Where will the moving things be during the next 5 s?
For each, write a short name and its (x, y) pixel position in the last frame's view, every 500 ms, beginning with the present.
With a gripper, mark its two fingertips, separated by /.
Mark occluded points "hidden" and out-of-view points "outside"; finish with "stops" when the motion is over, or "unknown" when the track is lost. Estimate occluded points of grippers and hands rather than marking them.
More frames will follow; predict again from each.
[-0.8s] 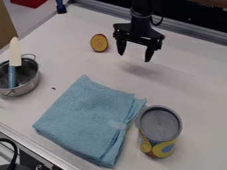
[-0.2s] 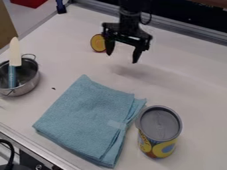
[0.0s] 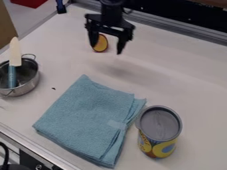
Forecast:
toy knife with blue handle: (14, 63) (14, 63) (14, 63) (14, 63) (14, 63) (14, 63) (18, 62) (20, 52) (30, 32) (58, 27) (89, 42)
black robot gripper: (93, 47)/(118, 54) (37, 44)/(60, 51) (0, 51)/(16, 58) (0, 63)/(19, 69) (0, 74)/(21, 80) (2, 81)/(23, 84) (5, 79)/(20, 81) (7, 68)/(18, 70) (20, 46)/(32, 47) (59, 42)/(69, 39) (98, 55)/(106, 49)

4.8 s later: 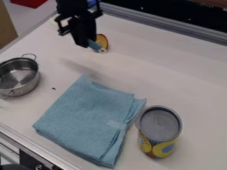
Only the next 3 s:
toy knife with blue handle: (76, 35) (108, 53) (141, 72) (138, 75) (139, 78) stops
black robot gripper: (84, 47)/(93, 42) (119, 66)/(126, 60) (154, 84)/(159, 78) (150, 84)/(156, 77) (145, 86)/(154, 76) (134, 78)/(150, 66) (122, 60)/(146, 52)

